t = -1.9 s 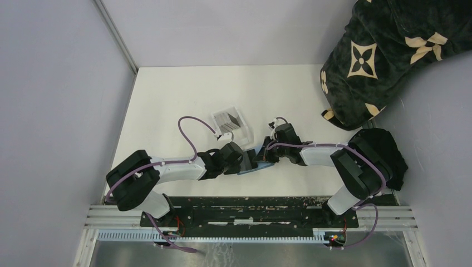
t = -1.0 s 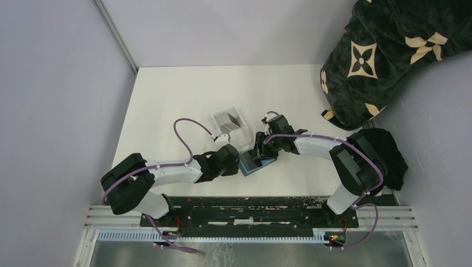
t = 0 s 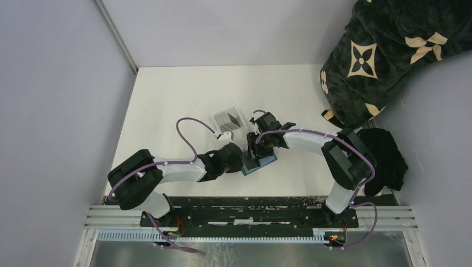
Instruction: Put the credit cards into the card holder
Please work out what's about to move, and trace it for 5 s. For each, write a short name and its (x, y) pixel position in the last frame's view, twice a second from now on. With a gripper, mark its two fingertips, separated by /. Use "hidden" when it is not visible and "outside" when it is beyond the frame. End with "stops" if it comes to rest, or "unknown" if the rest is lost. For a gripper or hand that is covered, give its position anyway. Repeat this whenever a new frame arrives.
robot's left gripper: (238, 164)/(242, 163) (234, 166)/(238, 166) (234, 166)/(238, 166) (234, 166)/(237, 166) (234, 166)/(238, 166) (234, 166)/(238, 166) (229, 168)/(234, 167) (217, 165)/(224, 163) (203, 146)/(210, 143) (206, 139)/(213, 136) (208, 135)/(214, 132)
robot's right gripper: (248, 159)/(256, 158) (245, 158)/(257, 155) (242, 160)/(255, 155) (241, 163)/(255, 156) (241, 162)/(253, 155) (240, 161)/(251, 154) (239, 160)/(253, 152) (236, 149)/(250, 140) (225, 118)/(240, 113) (222, 121)/(235, 118) (221, 115)/(234, 115)

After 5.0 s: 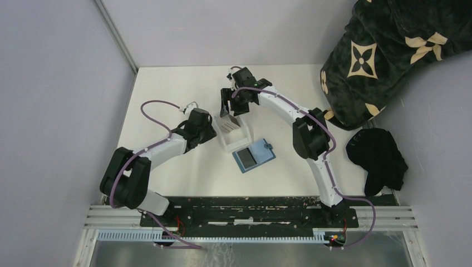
dark credit card: (233, 120) (233, 120) (232, 120) (233, 120) (233, 120) (234, 119) (235, 119) (237, 118) (242, 121) (240, 138) (237, 149)
robot's left gripper: (208, 135)/(214, 132) (209, 134)/(215, 130) (211, 134)/(217, 131) (212, 133)/(217, 130) (212, 132)/(218, 129) (212, 132)/(218, 129) (213, 131)/(218, 128) (212, 129)/(218, 126) (208, 122)/(215, 119) (224, 130)/(230, 129) (231, 142)/(235, 143)
robot's right gripper: (221, 115)/(233, 115) (219, 116)/(230, 116) (220, 116)/(230, 117) (221, 116)/(230, 117) (222, 115)/(230, 116) (224, 115)/(228, 115) (230, 115)/(230, 115) (238, 110)/(238, 110) (244, 111)/(244, 111) (243, 133)/(243, 133) (242, 140)/(242, 140)

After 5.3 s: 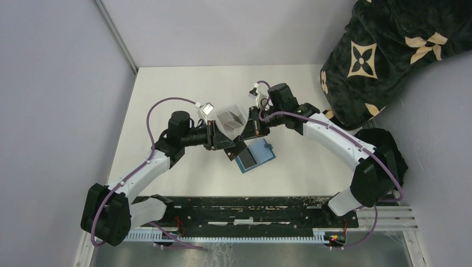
dark credit card: (235, 149) (236, 150) (234, 158) (245, 162) (249, 155) stops
robot's left gripper: (232, 144)/(235, 144) (236, 146)/(236, 146) (232, 155)/(232, 155) (243, 162)/(243, 162) (247, 151)/(247, 151) stops
robot's right gripper: (240, 138)/(240, 138) (239, 138)/(239, 138) (243, 132)/(248, 133) (271, 135)/(271, 135) (279, 145)/(279, 145) (278, 148)/(278, 148) (273, 154)/(273, 154) stops

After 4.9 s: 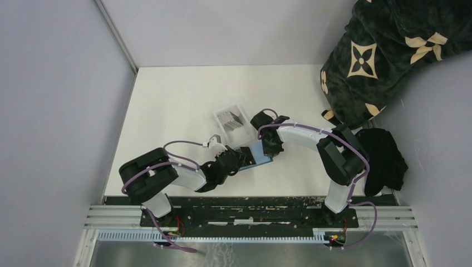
dark credit card: (247, 156) (249, 155) (249, 155) (249, 156) (250, 155) (254, 154) (259, 153) stops
robot's left gripper: (245, 153)/(245, 153) (246, 151)/(246, 151) (246, 153)/(246, 153) (246, 154)/(246, 154) (246, 154)/(246, 154) (250, 153)/(250, 153) (255, 153)/(256, 152) (257, 153)/(260, 151) (253, 156)/(257, 154) (249, 157)/(253, 155) (244, 157)/(248, 156)

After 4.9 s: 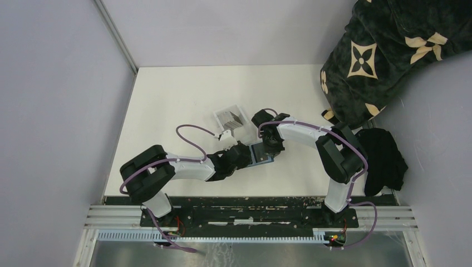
robot's left gripper: (245, 157)/(249, 155) (240, 156)/(245, 154) (237, 152)/(242, 151) (221, 155)/(229, 152) (212, 154)/(221, 150) (209, 143)/(218, 138) (212, 141)/(220, 135) (214, 138)/(222, 133) stops
robot's right gripper: (273, 156)/(273, 156) (274, 153)/(275, 153) (268, 148)/(277, 147) (260, 133)/(272, 131) (241, 121)/(252, 118) (225, 116)/(236, 114) (225, 117)/(237, 115) (224, 117)/(235, 117) (224, 116)/(233, 116) stops

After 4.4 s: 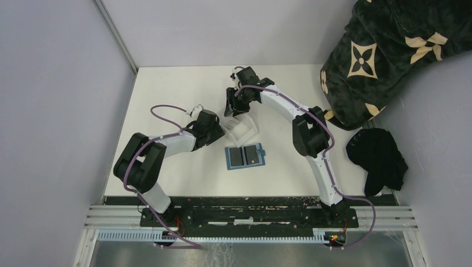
dark credit card: (235, 117) (235, 117) (234, 116) (234, 116) (235, 115) (239, 111) (243, 113) (244, 138) (242, 151) (239, 153) (237, 155)
robot's left gripper: (215, 137)/(223, 132) (215, 137)/(223, 131) (215, 137)/(223, 131) (215, 136)/(224, 131) (215, 136)/(224, 131) (213, 135)/(222, 130) (204, 133)/(219, 124) (217, 134)/(231, 131) (232, 142)/(241, 143) (235, 148)/(240, 150) (239, 151)/(240, 151)
robot's right gripper: (225, 115)/(232, 115) (225, 114)/(231, 114) (226, 114)/(231, 114) (226, 112)/(229, 112) (232, 111)/(232, 111) (239, 108)/(239, 108) (245, 108)/(245, 108) (248, 132)/(248, 132) (246, 146)/(246, 146) stops

